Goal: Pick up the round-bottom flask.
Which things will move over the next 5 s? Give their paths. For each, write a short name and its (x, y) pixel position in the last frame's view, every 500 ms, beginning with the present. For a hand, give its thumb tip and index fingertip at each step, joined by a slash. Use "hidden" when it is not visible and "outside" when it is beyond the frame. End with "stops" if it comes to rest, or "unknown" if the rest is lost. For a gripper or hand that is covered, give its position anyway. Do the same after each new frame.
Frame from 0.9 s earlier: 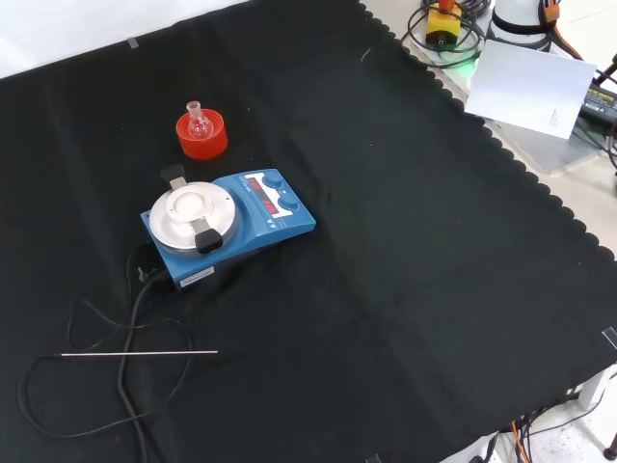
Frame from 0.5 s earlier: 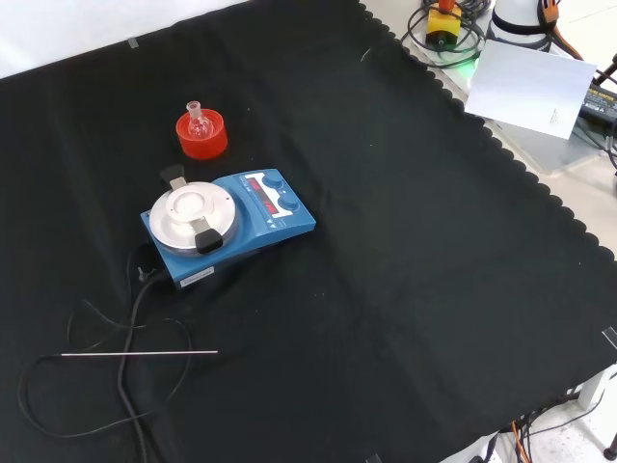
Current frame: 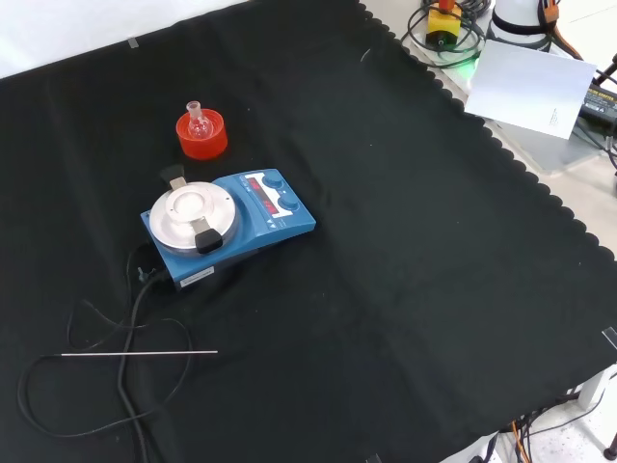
white robot hand: outside outside outside (246, 31)/(195, 16) (225, 49)/(177, 33) (218, 70)/(172, 53) (213, 103)/(170, 86) (213, 106)/(172, 89) (212, 108)/(173, 92) (210, 115)/(171, 99) (210, 118)/(171, 103)

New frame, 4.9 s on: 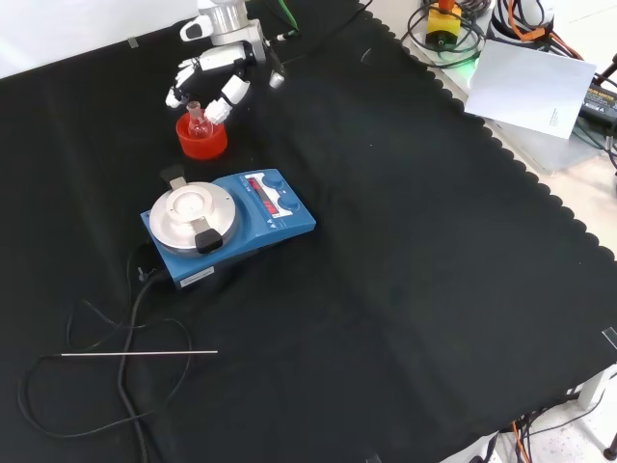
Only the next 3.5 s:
clear glass round-bottom flask: (199, 123) (199, 123) (199, 123) (199, 123) (199, 123) (200, 121) (196, 112) (195, 95)
white robot hand: (210, 118)/(172, 103) (208, 120)/(170, 104) (206, 120)/(171, 107) (205, 120)/(180, 111) (205, 119)/(185, 113) (204, 118)/(187, 112) (202, 108)/(183, 101) (201, 93)/(181, 86)

